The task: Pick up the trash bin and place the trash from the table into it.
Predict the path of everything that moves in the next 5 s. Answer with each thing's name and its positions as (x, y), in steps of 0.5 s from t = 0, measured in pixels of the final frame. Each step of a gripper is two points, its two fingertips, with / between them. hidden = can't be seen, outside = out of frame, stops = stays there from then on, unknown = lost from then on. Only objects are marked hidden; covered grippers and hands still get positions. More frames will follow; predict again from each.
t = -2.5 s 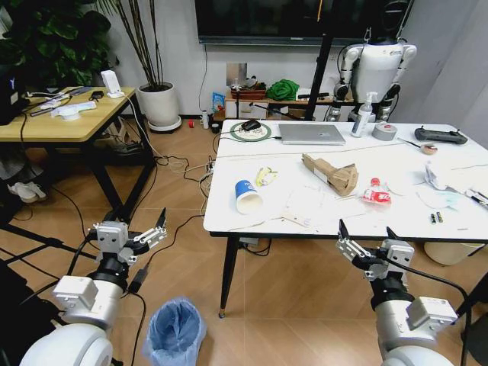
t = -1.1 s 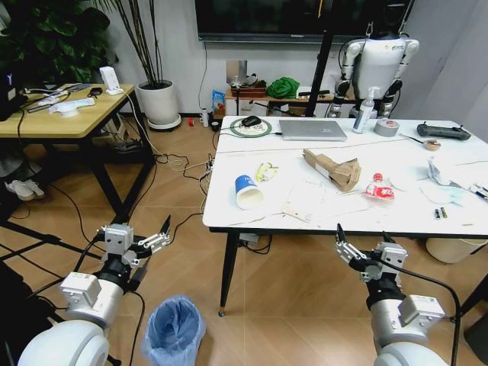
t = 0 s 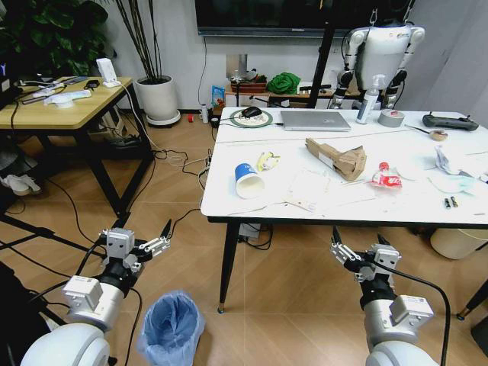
trash bin with blue liner: (171, 330) (170, 329) (169, 327) (167, 326) (166, 324) (164, 323) (163, 321) (161, 320) (160, 318) (159, 317) (158, 315)
blue paper cup: (249, 181) (249, 175) (249, 169) (250, 163) (250, 157) (250, 151) (251, 144) (251, 136) (252, 128) (252, 119) (253, 111)
crumpled yellow wrapper: (268, 161) (268, 156) (268, 150) (269, 144) (270, 138) (271, 133) (272, 126) (273, 119) (274, 112) (275, 104) (276, 97)
robot's left gripper: (132, 216)/(169, 222) (132, 216)/(169, 222) (132, 217)/(169, 223) (133, 220)/(170, 226) (134, 220)/(171, 226) (133, 218)/(169, 225) (131, 219)/(167, 226) (134, 224)/(170, 231) (135, 228)/(170, 235) (134, 230)/(169, 237) (131, 228)/(166, 235)
robot's right gripper: (374, 235)/(337, 229) (373, 234)/(336, 229) (372, 234)/(335, 229) (363, 235)/(327, 231) (359, 235)/(324, 232) (356, 233)/(321, 231) (356, 233)/(322, 233) (362, 233)/(327, 232) (364, 234)/(329, 233) (365, 239)/(330, 235) (364, 240)/(329, 237)

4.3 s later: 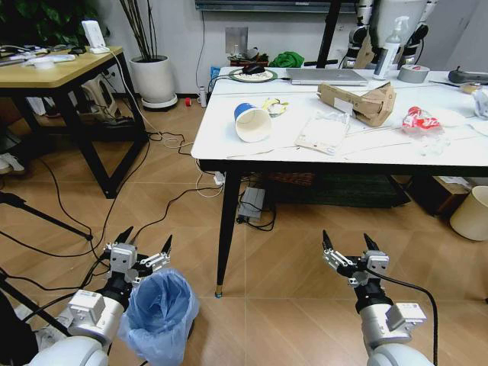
trash bin with blue liner: (159, 317) (158, 316) (157, 314) (156, 312) (154, 310) (154, 310) (154, 310) (154, 310) (154, 309) (167, 307) (185, 303)
blue paper cup: (252, 123) (252, 114) (253, 106) (254, 97) stops
crumpled yellow wrapper: (274, 108) (275, 100) (276, 92) (278, 85) stops
robot's left gripper: (135, 230)/(170, 238) (132, 228)/(168, 236) (131, 231)/(167, 239) (129, 229)/(164, 237) (107, 247)/(140, 252) (100, 277)/(130, 281) (111, 287)/(139, 290) (116, 293)/(134, 295) (125, 296)/(128, 297) (145, 291)/(145, 291) (155, 281)/(156, 281)
robot's right gripper: (362, 236)/(327, 234) (366, 239)/(331, 236) (362, 239)/(327, 236) (361, 241)/(327, 236) (359, 244)/(325, 239) (351, 251)/(320, 246) (344, 255)/(313, 250) (346, 253)/(315, 249) (346, 251)/(315, 247) (348, 248)/(317, 245) (355, 248)/(323, 245)

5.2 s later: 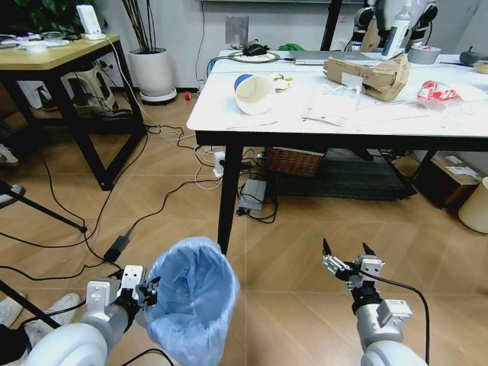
trash bin with blue liner: (191, 302) (187, 322) (192, 326) (204, 320) (215, 313) (208, 313) (204, 319) (204, 317) (200, 311) (202, 313) (203, 315)
blue paper cup: (255, 94) (255, 94) (255, 94) (255, 94) (255, 94) (254, 101) (253, 111) (253, 119) (252, 128) (251, 136) (251, 143)
crumpled yellow wrapper: (278, 82) (278, 82) (278, 82) (278, 82) (278, 82) (278, 88) (277, 96) (276, 104) (275, 112) (273, 120) (272, 125)
robot's left gripper: (159, 278)/(159, 278) (153, 310)/(153, 310) (147, 309)/(148, 309) (171, 278)/(171, 278) (182, 294)/(182, 294) (174, 290)/(175, 290) (170, 299)/(171, 299) (169, 299)/(169, 299) (164, 289)/(164, 289) (168, 291)/(168, 291) (169, 292)/(169, 292)

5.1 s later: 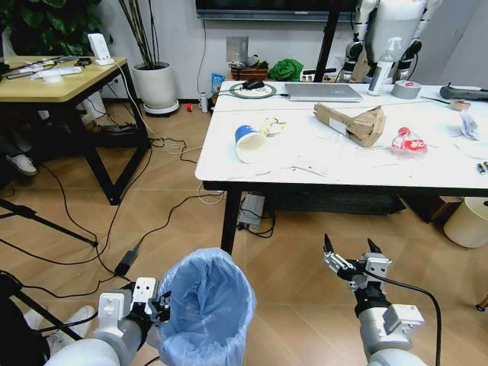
trash bin with blue liner: (204, 315) (204, 316) (205, 317) (206, 317) (206, 318) (206, 319) (206, 319) (206, 319) (207, 319) (207, 318) (214, 322)
blue paper cup: (251, 144) (250, 152) (250, 158) (249, 164) (249, 171) (249, 176) (249, 181) (249, 186) (249, 191) (249, 196) (249, 196)
crumpled yellow wrapper: (272, 127) (271, 133) (271, 139) (270, 145) (269, 152) (268, 157) (268, 161) (267, 167) (267, 171) (266, 175) (266, 175)
robot's left gripper: (169, 294)/(169, 294) (169, 295)/(170, 296) (170, 296)/(170, 296) (170, 297)/(171, 297) (170, 298)/(170, 298) (170, 299)/(170, 299) (170, 299)/(170, 299) (170, 299)/(170, 299) (172, 299)/(172, 299) (172, 298)/(172, 298) (179, 301)/(179, 301)
robot's right gripper: (365, 241)/(329, 238) (366, 241)/(330, 238) (367, 240)/(330, 237) (369, 239)/(331, 236) (370, 239)/(332, 235) (372, 238)/(333, 235) (373, 238)/(335, 234) (373, 238)/(335, 234) (372, 238)/(334, 235) (374, 234)/(335, 230) (356, 205)/(323, 204)

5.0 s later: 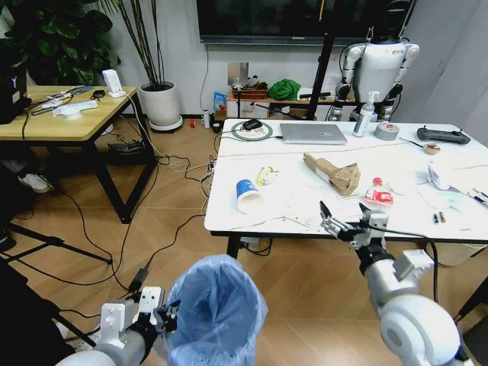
blue paper cup: (249, 196) (249, 195) (250, 194) (249, 194) (249, 195) (250, 194) (247, 191) (230, 181) (216, 221) (213, 281) (213, 317)
robot's right gripper: (356, 205)/(323, 204) (304, 194)/(276, 202) (270, 189)/(245, 196) (277, 184)/(251, 190) (282, 198)/(257, 205) (269, 187)/(252, 192) (261, 186)/(257, 187) (255, 178)/(254, 178) (228, 226)/(228, 226) (227, 262)/(227, 262) (252, 223)/(236, 233)

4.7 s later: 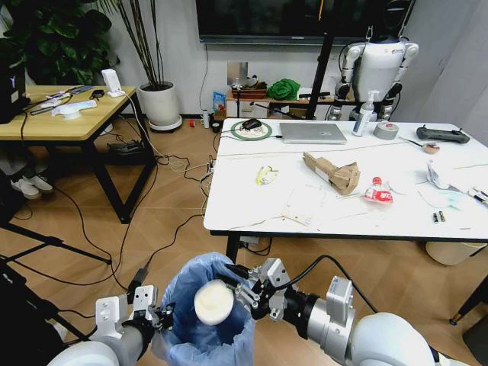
blue paper cup: (213, 302) (213, 327) (212, 333) (211, 334) (213, 331) (216, 329) (218, 330) (214, 325) (212, 327) (213, 331) (213, 332)
crumpled yellow wrapper: (266, 175) (266, 175) (266, 175) (266, 175) (265, 174) (264, 172) (227, 167) (189, 240) (192, 302) (199, 325) (203, 333)
robot's right gripper: (227, 270)/(221, 277) (288, 182)/(265, 188) (283, 171)/(257, 166) (276, 166)/(252, 163) (270, 173)/(256, 172) (263, 171)/(263, 171) (231, 162)/(231, 162) (202, 243)/(201, 243) (194, 284)/(189, 293) (236, 218)/(215, 236) (332, 183)/(308, 180)

